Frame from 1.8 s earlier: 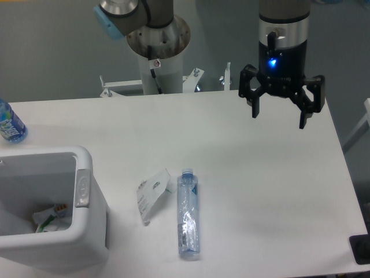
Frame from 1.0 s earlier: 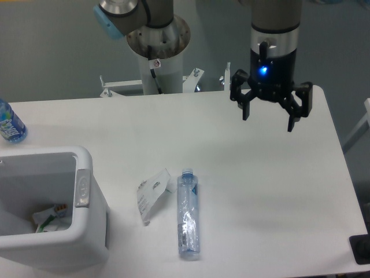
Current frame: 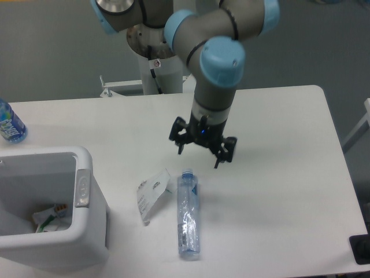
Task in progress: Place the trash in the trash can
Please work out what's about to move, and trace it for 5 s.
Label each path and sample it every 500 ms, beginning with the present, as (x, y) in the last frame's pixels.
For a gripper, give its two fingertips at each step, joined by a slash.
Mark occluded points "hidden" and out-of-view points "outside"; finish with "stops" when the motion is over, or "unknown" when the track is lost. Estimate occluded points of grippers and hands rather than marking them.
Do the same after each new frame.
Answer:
white plastic wrapper: (153, 195) (153, 195) (153, 195) (154, 197) (162, 204) (175, 214) (152, 213) (87, 200) (44, 202) (50, 213) (55, 210)
gripper: (215, 164)/(182, 152) (194, 181)/(165, 167) (184, 190)/(157, 176) (170, 186)/(170, 186) (171, 188)/(171, 188) (176, 188)/(176, 188) (175, 180)/(175, 180) (106, 157)/(106, 157) (34, 165)/(34, 165) (62, 172)/(17, 147) (158, 173)/(112, 159)

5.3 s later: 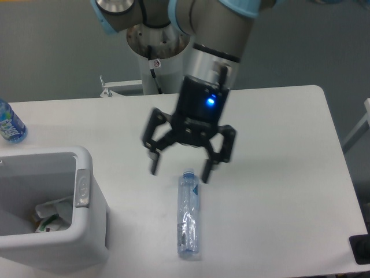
clear empty plastic bottle: (188, 215) (188, 215) (188, 215) (188, 215) (188, 215) (188, 215) (188, 215) (188, 215) (191, 216) (196, 218) (202, 220)
gripper: (207, 179)/(161, 172) (244, 203)/(201, 204) (231, 228)/(193, 228) (211, 242)/(176, 240) (207, 245)/(174, 243) (206, 246)/(173, 244) (207, 246)/(175, 244) (200, 246)/(177, 244) (198, 246)/(178, 244) (201, 247)/(180, 245) (217, 255)/(191, 253)

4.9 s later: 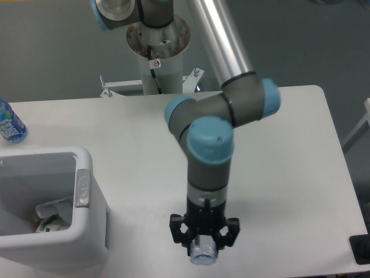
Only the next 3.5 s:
clear empty plastic bottle: (200, 220) (215, 220) (198, 211) (125, 205) (65, 209) (37, 214) (40, 217) (44, 220)
gripper: (214, 252)/(189, 250) (241, 257)/(210, 257) (226, 243)/(192, 243) (139, 239)/(100, 235) (62, 240)/(22, 232) (32, 257)/outside (48, 249)/outside (182, 229)/(123, 235)

